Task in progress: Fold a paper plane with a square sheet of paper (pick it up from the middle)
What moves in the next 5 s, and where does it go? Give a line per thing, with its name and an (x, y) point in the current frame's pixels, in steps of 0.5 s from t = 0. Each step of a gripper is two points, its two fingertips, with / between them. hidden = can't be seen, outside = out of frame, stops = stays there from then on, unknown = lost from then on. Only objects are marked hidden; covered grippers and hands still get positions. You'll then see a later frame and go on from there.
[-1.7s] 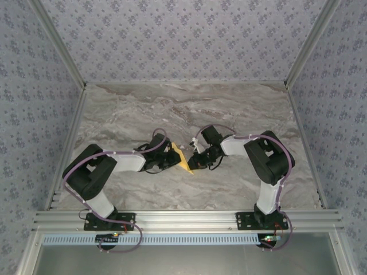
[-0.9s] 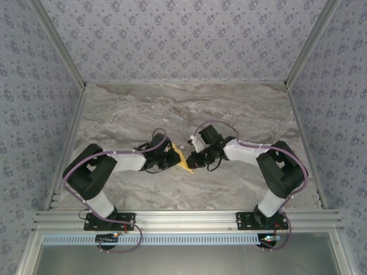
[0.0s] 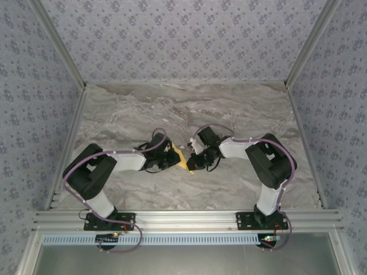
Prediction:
robot's left gripper: (177, 161)/(179, 160) (177, 161)/(179, 160) (180, 158)/(182, 157) (186, 161)/(188, 160) (186, 162)/(189, 161) (184, 163)/(186, 162) (182, 162)/(184, 161) (172, 159)/(175, 158) (165, 153)/(168, 151) (170, 153)/(173, 151) (173, 155)/(176, 154)

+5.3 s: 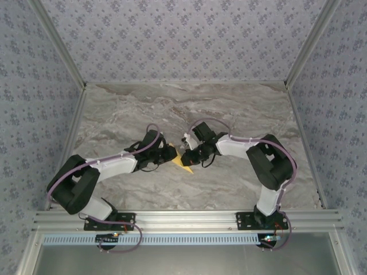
robot's left gripper: (173, 155)/(176, 154) (172, 152)/(178, 150) (175, 155)/(179, 154) (178, 156)/(181, 155) (173, 156)/(176, 154) (169, 157)/(172, 155) (155, 154)/(158, 152) (159, 151)/(162, 149) (173, 152)/(175, 151) (160, 152)/(162, 150) (151, 150)/(154, 148)

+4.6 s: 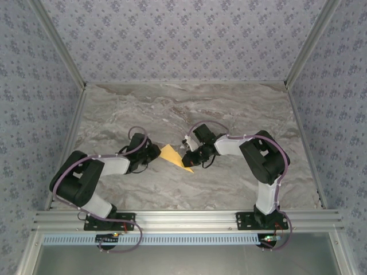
yellow paper plane: (173, 156) (173, 156) (174, 157) (174, 157) (174, 157) (175, 156) (186, 150) (189, 154) (182, 156) (178, 156) (178, 157)
robot's left gripper: (156, 152)/(158, 150) (155, 148)/(158, 146) (167, 153)/(174, 150) (171, 157)/(183, 154) (168, 158)/(175, 156) (172, 156)/(172, 156) (181, 143)/(182, 142) (182, 152)/(183, 152) (173, 157)/(173, 156) (170, 158)/(171, 158) (170, 158)/(170, 158)
robot's right gripper: (183, 167)/(183, 167) (183, 167)/(184, 167) (191, 160)/(197, 160) (197, 160)/(206, 159) (199, 159)/(208, 158) (201, 157)/(210, 156) (214, 144)/(224, 147) (207, 151)/(217, 153) (193, 156)/(202, 156) (182, 154)/(190, 154) (181, 155)/(189, 154)

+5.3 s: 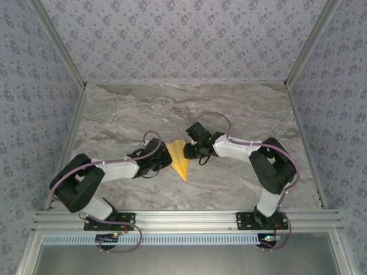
yellow paper plane: (178, 157) (179, 156) (182, 158) (183, 158) (183, 159) stops
robot's left gripper: (169, 159)/(169, 159) (169, 159)/(169, 159) (171, 161)/(171, 160) (173, 159)/(173, 159) (174, 159)/(174, 159) (175, 158)/(176, 158) (167, 159)/(175, 155) (150, 158)/(165, 151) stops
robot's right gripper: (186, 154)/(192, 154) (190, 154)/(190, 154) (194, 158)/(197, 158) (189, 158)/(195, 158) (188, 165)/(192, 165) (183, 167)/(189, 167) (182, 167)/(190, 166) (183, 167)/(191, 166) (182, 167)/(192, 165) (185, 166)/(191, 165) (189, 163)/(191, 163)

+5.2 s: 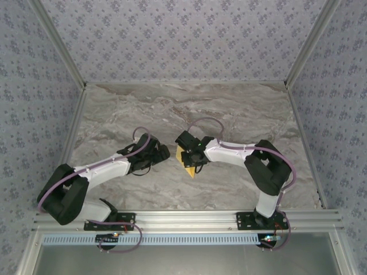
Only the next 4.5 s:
yellow paper plane: (186, 158) (188, 157) (190, 155) (194, 131) stops
robot's left gripper: (150, 161)/(165, 153) (150, 161)/(165, 154) (150, 160)/(166, 152) (151, 160)/(167, 152) (151, 160)/(167, 152) (150, 160)/(166, 152) (126, 142)/(144, 133) (89, 151)/(109, 141) (93, 145)/(113, 139) (101, 136)/(120, 133)
robot's right gripper: (188, 162)/(191, 162) (191, 162)/(192, 162) (193, 159)/(193, 159) (197, 136)/(197, 136) (197, 137)/(200, 137) (194, 135)/(200, 135) (207, 111)/(224, 114) (257, 131)/(278, 138) (253, 133)/(273, 138) (247, 130)/(267, 133)

